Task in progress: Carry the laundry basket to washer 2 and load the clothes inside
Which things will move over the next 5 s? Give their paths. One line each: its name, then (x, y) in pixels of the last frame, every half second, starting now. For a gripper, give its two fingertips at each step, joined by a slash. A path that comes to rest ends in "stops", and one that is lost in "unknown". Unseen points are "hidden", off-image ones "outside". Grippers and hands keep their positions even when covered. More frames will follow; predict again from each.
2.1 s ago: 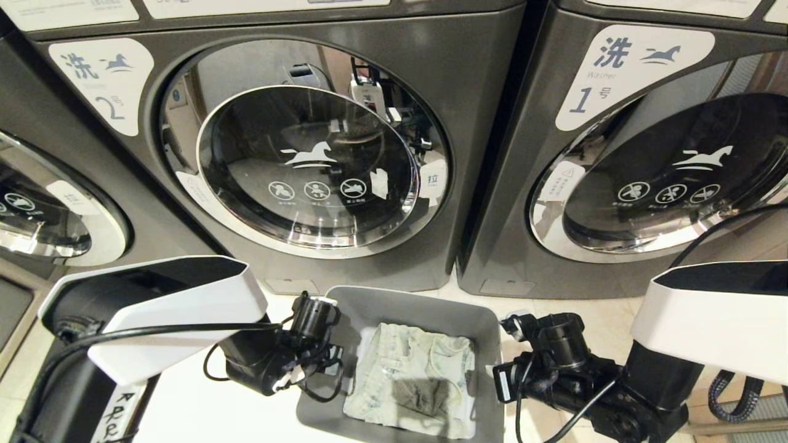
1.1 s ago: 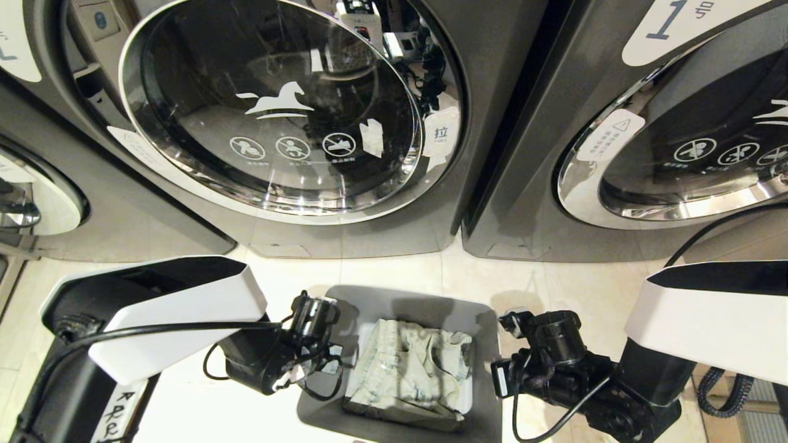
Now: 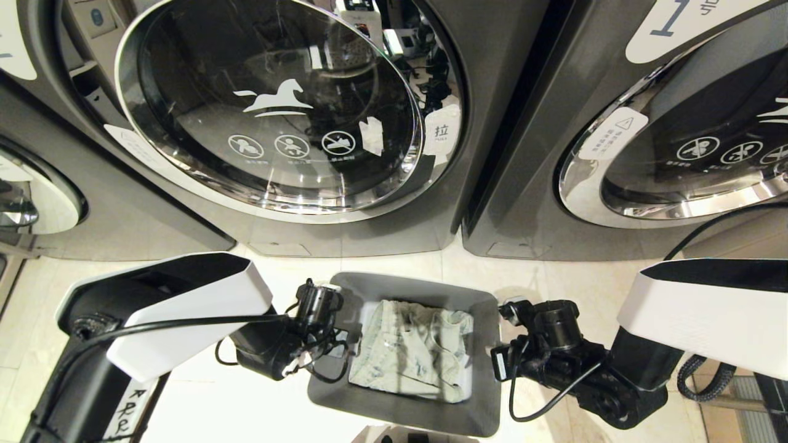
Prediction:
robot's left gripper: (326, 335)/(330, 336) (328, 335)/(331, 335) (327, 335)/(330, 336) (327, 335)/(330, 336) (327, 336)/(330, 336) (322, 336)/(334, 339) (312, 335)/(343, 343) (301, 340)/(340, 346) (307, 360)/(334, 363) (327, 383)/(329, 383) (332, 388)/(334, 388)
robot's right gripper: (487, 348)/(493, 347) (486, 350)/(492, 348) (487, 353)/(493, 351) (487, 353)/(493, 351) (488, 358)/(494, 355) (485, 358)/(499, 352) (477, 363)/(508, 350) (484, 372)/(523, 357) (500, 392)/(523, 381) (511, 409)/(512, 408) outside

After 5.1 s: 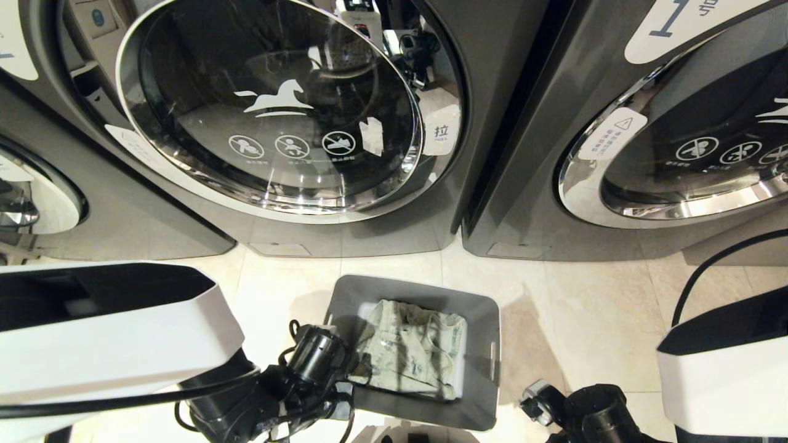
robot's left gripper: (332, 394)/(334, 394) (311, 403)/(313, 404) (286, 397)/(288, 397) (239, 388)/(241, 388) (181, 385)/(184, 385) (109, 409)/(112, 408) outside outside outside outside outside
robot's right gripper: outside (517, 442)/(518, 441) (524, 413)/(526, 411) (546, 370)/(548, 369) (600, 344)/(602, 344) (700, 316)/(703, 316) outside outside outside outside outside

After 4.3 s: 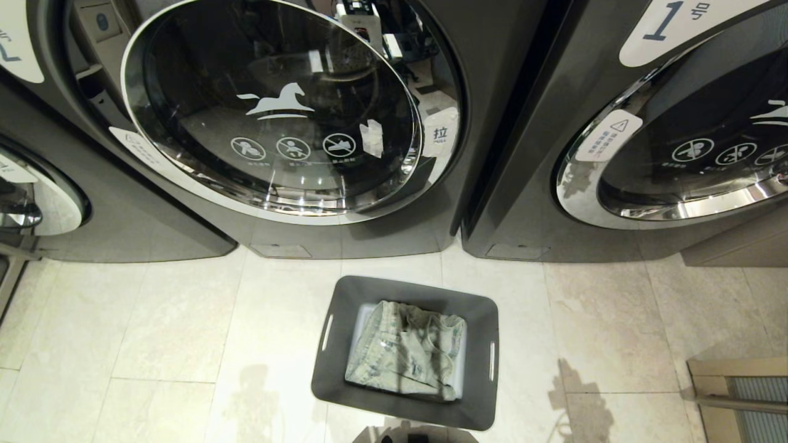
gray laundry basket: (406, 352) (406, 352) (406, 352) (406, 352) (406, 352) (406, 352) (406, 352) (406, 355) (406, 366) (406, 376) (406, 387)
pale green garment: (408, 349) (408, 349) (408, 349) (408, 349) (408, 349) (408, 349) (407, 351) (406, 355) (406, 371) (406, 386) (406, 400)

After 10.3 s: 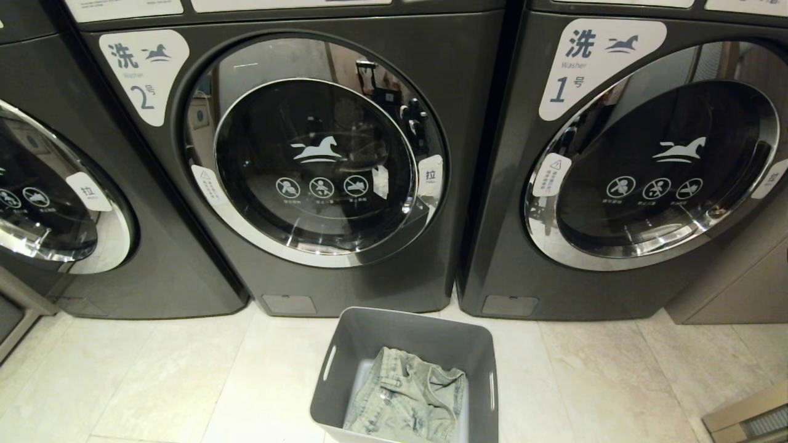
gray laundry basket: (406, 381) (382, 381) (339, 381) (295, 381) (274, 381) stops
pale green garment: (408, 399) (389, 399) (353, 398) (315, 398) (298, 397) stops

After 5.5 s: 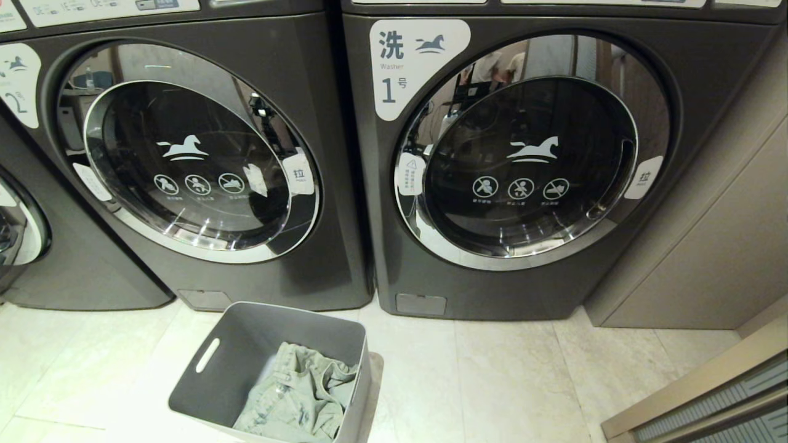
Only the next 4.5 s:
robot's left gripper: outside (84, 270)/(86, 270) (211, 209)/(212, 209) (245, 208)/(246, 208) (258, 185)/(258, 185) (265, 186)/(266, 186) (256, 179)/(257, 179) (239, 192)/(241, 192) (243, 194)/(244, 194) (236, 191)/(248, 191)

